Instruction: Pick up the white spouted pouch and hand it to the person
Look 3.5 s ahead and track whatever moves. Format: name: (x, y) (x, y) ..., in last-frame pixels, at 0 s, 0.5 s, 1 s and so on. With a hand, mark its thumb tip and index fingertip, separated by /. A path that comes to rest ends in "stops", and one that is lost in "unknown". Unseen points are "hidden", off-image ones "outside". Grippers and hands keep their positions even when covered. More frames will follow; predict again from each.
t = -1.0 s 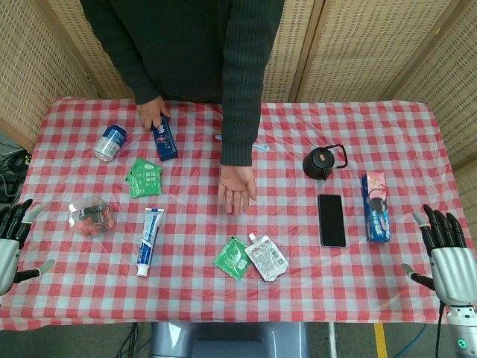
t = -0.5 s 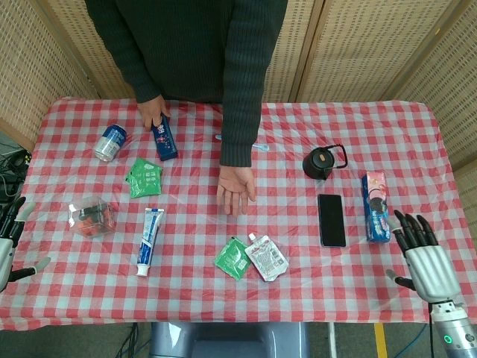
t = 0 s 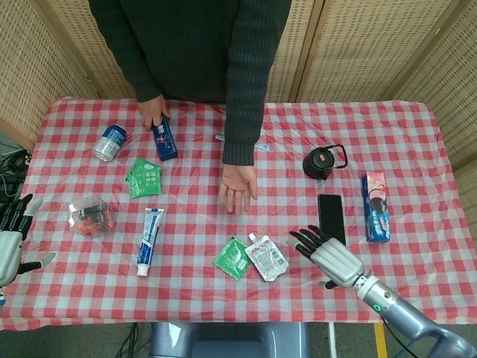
white spouted pouch: (267, 258) (267, 258) (259, 258) (246, 253) (233, 232) (240, 201) (250, 195) (255, 196)
right robot hand: (320, 284)/(288, 242) (282, 279)/(247, 240) (267, 274)/(243, 247) (254, 268)/(231, 243) (242, 248)/(218, 221) (245, 219)/(220, 184) (259, 207)/(235, 162) (277, 200)/(256, 152)
human hand on the right: (256, 198)/(247, 212) (255, 200)/(247, 213) (257, 202)/(249, 215) (258, 202)/(250, 215) (256, 203)/(249, 215) (260, 201)/(252, 213) (267, 197)/(260, 210) (271, 194)/(263, 210)

